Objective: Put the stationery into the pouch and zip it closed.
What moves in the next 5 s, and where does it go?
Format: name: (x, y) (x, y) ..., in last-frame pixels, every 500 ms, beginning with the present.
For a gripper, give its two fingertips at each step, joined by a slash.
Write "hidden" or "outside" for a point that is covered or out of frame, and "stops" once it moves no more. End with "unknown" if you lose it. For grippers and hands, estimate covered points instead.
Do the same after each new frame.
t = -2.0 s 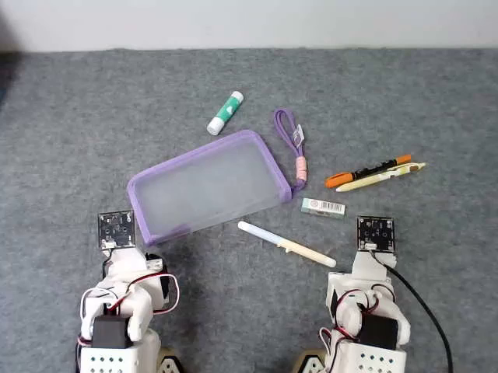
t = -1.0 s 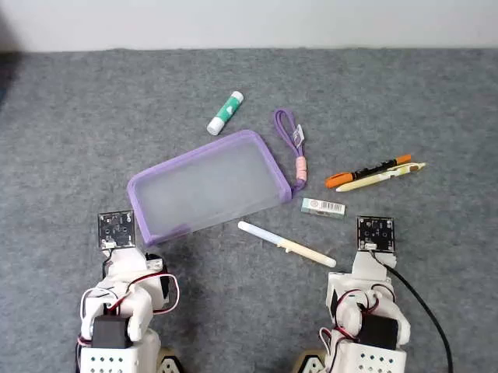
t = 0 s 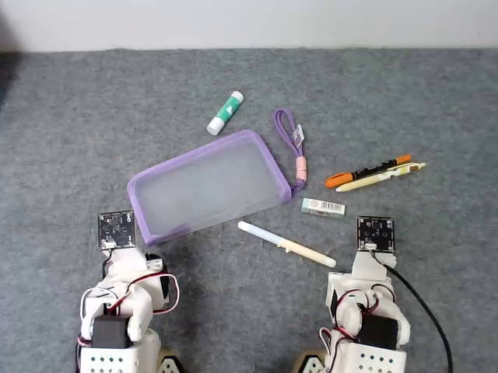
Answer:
purple-trimmed mesh zip pouch: (209, 186) (209, 186) (209, 186) (209, 186) (209, 186) (209, 186) (156, 195) stops
right gripper: (349, 277)/(358, 277) (349, 270)/(358, 270) (348, 228)/(359, 231) (337, 206)/(347, 205) (310, 178)/(323, 174) (296, 185)/(310, 177) (237, 218)/(249, 204) (247, 207)/(260, 190) (266, 211)/(270, 189) (249, 220)/(252, 196) (254, 216)/(257, 203)

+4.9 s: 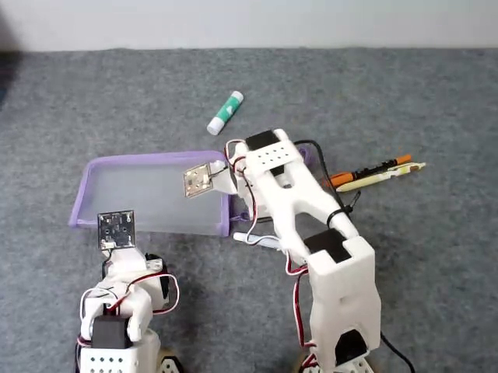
purple-trimmed mesh zip pouch: (153, 193) (155, 192) (157, 188) (155, 186) (139, 198) (124, 203) (111, 190) (103, 177) (101, 177) (92, 183) (88, 184)
left gripper: (137, 255)/(147, 253) (137, 255)/(147, 253) (137, 255)/(147, 253) (137, 255)/(147, 253) (137, 255)/(147, 253) (124, 246)/(134, 244) (106, 232)/(136, 225) (104, 229)/(162, 214) (92, 228)/(150, 212) (90, 232)/(145, 215) (80, 235)/(132, 211)
right gripper: (254, 217)/(257, 202) (258, 214)/(260, 205) (259, 203)/(261, 194) (247, 195)/(249, 187) (212, 218)/(214, 210) (188, 226)/(189, 219) (177, 209)/(179, 201) (171, 194)/(173, 187) (170, 196)/(172, 189) (161, 208)/(163, 200) (160, 209)/(163, 201)

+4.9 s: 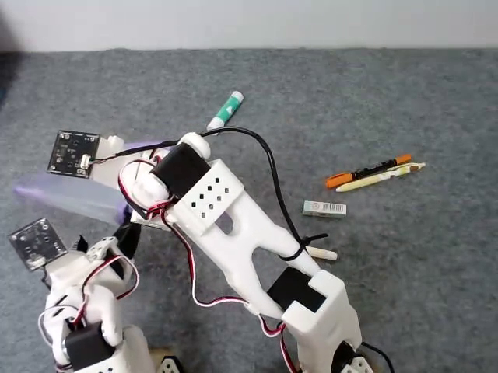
purple-trimmed mesh zip pouch: (89, 184) (86, 185) (86, 185) (92, 182) (91, 184) (90, 185) (86, 186) (124, 177) (129, 177) (134, 176) (137, 177)
left gripper: (81, 235)/(134, 211) (74, 232)/(123, 209) (72, 229)/(116, 209) (87, 227)/(125, 214) (93, 228)/(132, 217) (100, 229)/(138, 221) (86, 227)/(118, 211) (81, 229)/(87, 226) (83, 228)/(93, 224) (86, 226)/(99, 222) (87, 221)/(123, 208)
right gripper: (161, 208)/(163, 200) (158, 211)/(160, 203) (156, 213)/(158, 205) (156, 213)/(158, 205) (156, 213)/(158, 205) (156, 213)/(158, 205) (156, 213)/(158, 205) (166, 203)/(168, 195) (184, 194)/(188, 186) (203, 185)/(207, 177) (207, 183)/(211, 176)

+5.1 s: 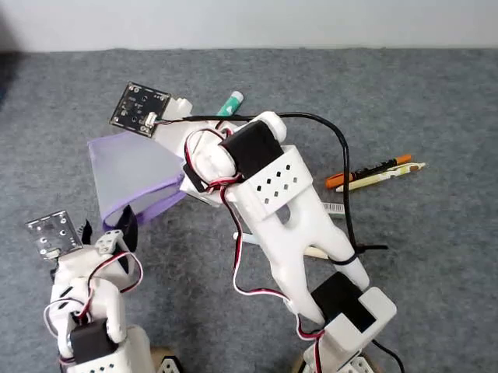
purple-trimmed mesh zip pouch: (138, 177) (135, 181) (130, 194) (133, 209) (130, 211) (121, 213) (121, 213) (118, 214) (117, 212) (148, 200) (156, 194)
pastel blue and cream pen: (285, 246) (285, 246) (285, 246) (285, 246) (285, 246) (285, 247) (289, 251) (283, 239) (223, 194) (149, 148) (146, 151)
left gripper: (87, 220)/(128, 205) (79, 217)/(101, 216) (80, 220)/(89, 223) (83, 234)/(91, 237) (78, 237)/(86, 239) (68, 241)/(75, 242) (68, 241)/(75, 242) (71, 243)/(78, 244) (79, 244)/(86, 242) (107, 218)/(114, 218) (113, 211)/(120, 211)
right gripper: (207, 183)/(211, 176) (207, 180)/(211, 172) (216, 192)/(228, 171) (245, 240)/(259, 221) (256, 253)/(271, 233) (257, 249)/(266, 232) (258, 245)/(264, 233) (254, 223)/(261, 215) (207, 164)/(226, 159) (136, 119)/(158, 114) (129, 123)/(147, 117)

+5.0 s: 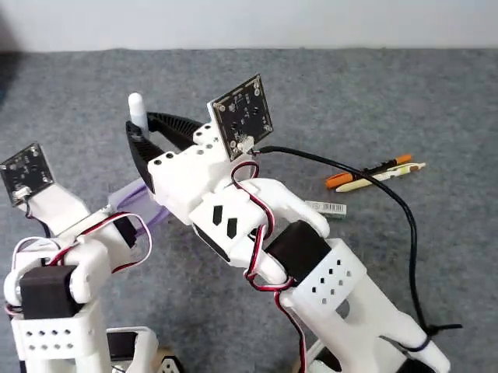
eraser with barcode sleeve: (324, 209) hidden hidden hidden (323, 211) (319, 219) (317, 232) (316, 233) (310, 231) (306, 229) (307, 225)
right gripper: (129, 123)/(147, 117) (214, 150)/(234, 143) (284, 177)/(306, 169) (298, 200)/(320, 188) (306, 214)/(326, 200) (304, 214)/(323, 200) (304, 213)/(324, 200) (299, 224)/(320, 212) (294, 223)/(314, 213) (291, 220)/(310, 212) (282, 213)/(298, 206)

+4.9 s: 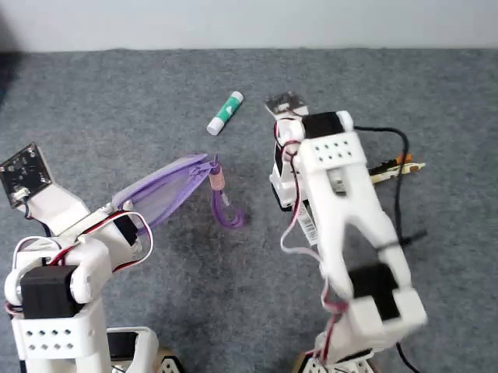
eraser with barcode sleeve: (307, 225) hidden (169, 147) (164, 171) (151, 196) (135, 213) stops
orange and black marker: (368, 171) (368, 171) (368, 171) (368, 171) (368, 171) (368, 171) (368, 171) (368, 171) (369, 172) (360, 173) (352, 173)
pale yellow click pen: (381, 177) (381, 177) (381, 177) (381, 177) (381, 177) (381, 177) (381, 177) (381, 177) (381, 177) (374, 178) (369, 180)
right gripper: (293, 214)/(309, 207) (237, 210)/(255, 203) (148, 136)/(171, 128) (143, 161)/(167, 145) (171, 163)/(193, 146) (264, 149)/(282, 144) (339, 160)/(357, 164) (355, 163)/(372, 169) (367, 165)/(383, 175) (366, 164)/(379, 173) (361, 161)/(373, 170)

